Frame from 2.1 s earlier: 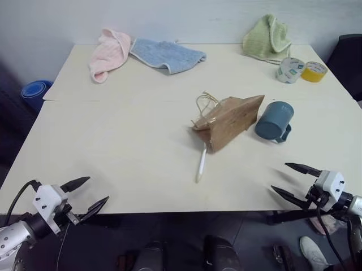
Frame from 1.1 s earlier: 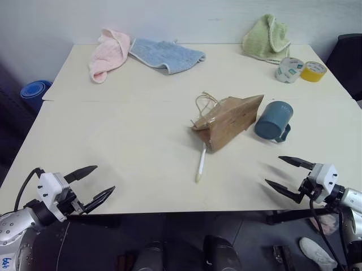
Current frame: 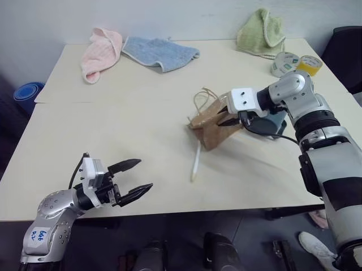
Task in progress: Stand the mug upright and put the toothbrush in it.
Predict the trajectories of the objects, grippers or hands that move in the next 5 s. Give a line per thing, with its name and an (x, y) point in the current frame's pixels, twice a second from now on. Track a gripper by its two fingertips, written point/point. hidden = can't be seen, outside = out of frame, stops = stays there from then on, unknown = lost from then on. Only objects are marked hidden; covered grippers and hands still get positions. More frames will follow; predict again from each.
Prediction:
brown paper bag: (223, 120) (273, 122) (338, 129) stops
blue mug: (270, 116) (270, 116) (270, 116) (270, 116) (270, 116) (263, 116) (231, 123) (223, 141) (240, 158) (243, 168) (245, 170)
left gripper: (141, 160)/(153, 183) (145, 157)/(157, 180) (149, 155)/(161, 178) (147, 155)/(159, 178) (145, 154)/(158, 177) (143, 153)/(157, 175) (138, 153)/(153, 174) (133, 152)/(149, 173) (111, 159)/(128, 178) (100, 166)/(118, 183) (110, 162)/(127, 181)
right gripper: (217, 113)/(217, 125) (269, 113)/(268, 119) (335, 110)/(334, 113) (322, 114)/(321, 118) (295, 120)/(295, 124) (273, 120)/(273, 125) (244, 115)/(243, 118) (235, 123)/(233, 137) (263, 137)/(255, 163) (273, 132)/(261, 157) (260, 140)/(263, 167)

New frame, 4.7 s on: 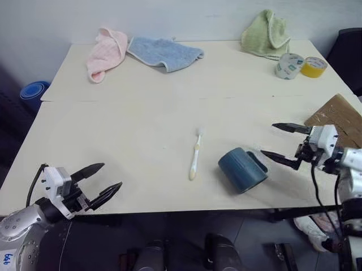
blue mug: (243, 170) (247, 169) (247, 174) (247, 179) (246, 180) (241, 180) (232, 176) (225, 139) (227, 119) (237, 123) (238, 125)
left gripper: (105, 164)/(122, 182) (113, 161)/(130, 180) (116, 161)/(133, 180) (119, 161)/(136, 180) (123, 164)/(139, 183) (129, 168)/(143, 189) (129, 165)/(144, 185) (129, 165)/(144, 183) (129, 161)/(144, 180) (129, 155)/(145, 175) (94, 169)/(112, 188)
right gripper: (271, 125)/(260, 151) (252, 150)/(265, 177) (253, 134)/(259, 161) (253, 117)/(253, 144) (260, 138)/(269, 166) (254, 172)/(274, 197) (249, 182)/(256, 194) (238, 154)/(239, 159) (233, 137)/(232, 141) (235, 140)/(233, 143) (260, 152)/(255, 169)

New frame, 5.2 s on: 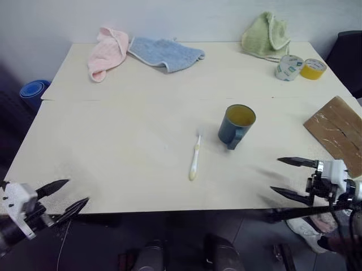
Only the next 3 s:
brown paper bag: (340, 136) (338, 135) (334, 133) stops
white and yellow toothbrush: (196, 155) (194, 155) (191, 155) (191, 134) (195, 99) (214, 104) (232, 106)
left gripper: (70, 180)/(89, 198) (89, 172)/(107, 191) (113, 164)/(129, 183) (121, 161)/(137, 181) (126, 156)/(141, 179) (133, 147)/(148, 169) (131, 145)/(147, 167)
right gripper: (277, 159)/(270, 187) (242, 158)/(237, 174) (192, 158)/(190, 163) (184, 134)/(183, 137) (192, 97)/(191, 100) (218, 91)/(212, 96) (245, 89)/(232, 99)

